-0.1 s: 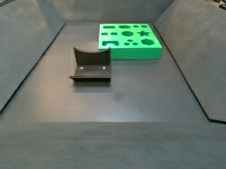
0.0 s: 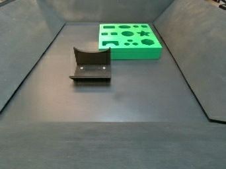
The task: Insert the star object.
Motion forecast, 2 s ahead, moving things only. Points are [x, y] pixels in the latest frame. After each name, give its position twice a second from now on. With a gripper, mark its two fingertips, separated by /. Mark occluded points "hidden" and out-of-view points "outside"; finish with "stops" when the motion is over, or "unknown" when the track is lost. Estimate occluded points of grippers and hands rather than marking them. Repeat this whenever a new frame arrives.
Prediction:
brown star peg: hidden hidden [148, 6] [145, 19] [146, 23]
robot gripper: outside outside [142, 9]/[156, 8] [139, 21]/[153, 20] [140, 23]/[154, 22]

